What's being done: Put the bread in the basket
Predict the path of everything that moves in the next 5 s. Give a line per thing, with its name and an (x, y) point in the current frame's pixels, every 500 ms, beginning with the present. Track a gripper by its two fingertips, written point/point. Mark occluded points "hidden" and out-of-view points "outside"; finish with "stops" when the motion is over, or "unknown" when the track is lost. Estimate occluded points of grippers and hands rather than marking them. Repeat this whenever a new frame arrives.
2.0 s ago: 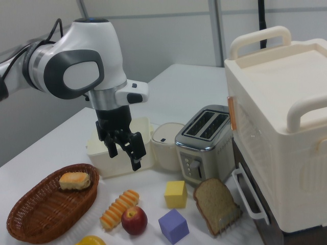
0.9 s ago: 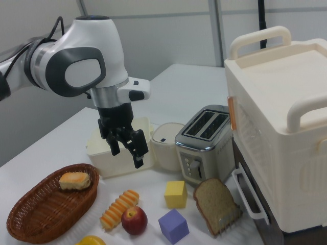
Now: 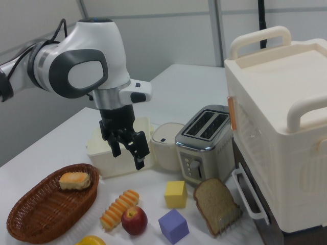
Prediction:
gripper: (140, 168)/(119, 156) (140, 168)/(119, 156) (141, 168)/(119, 157) (143, 172)/(122, 160) (137, 184)/(116, 173) (127, 198)/(110, 186) (114, 199)/(105, 184) (115, 194)/(109, 177) (105, 195)/(97, 179) (105, 196)/(96, 180) (104, 204)/(95, 188)

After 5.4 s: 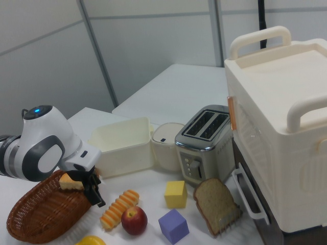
long ridged bread roll: (120, 209) (120, 209) (120, 209) (120, 209) (120, 209) (120, 210) (120, 210) (121, 211) (117, 203) (112, 193) (107, 183)
gripper: (103, 204)/(99, 184) (102, 209)/(101, 189) (104, 217)/(102, 197) (110, 215)/(106, 196) (115, 215)/(110, 197) (116, 217)/(111, 200) (118, 219)/(112, 202) (119, 219)/(114, 205) (119, 215)/(117, 211) (120, 207)/(118, 203) (105, 187)/(104, 184)

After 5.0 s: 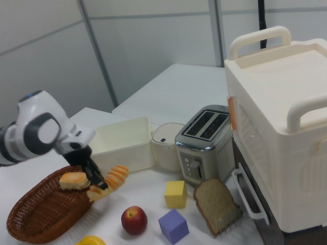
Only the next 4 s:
long ridged bread roll: (108, 183) (80, 190) (52, 198) (36, 204) (37, 211) (39, 217) (40, 220) stops
gripper: (106, 188)/(105, 184) (58, 184)/(57, 181) (32, 192)/(30, 190) (32, 195)/(26, 190) (39, 187)/(31, 181) (75, 166)/(63, 162) (117, 174)/(101, 164) (128, 174)/(113, 158) (129, 155)/(111, 139)

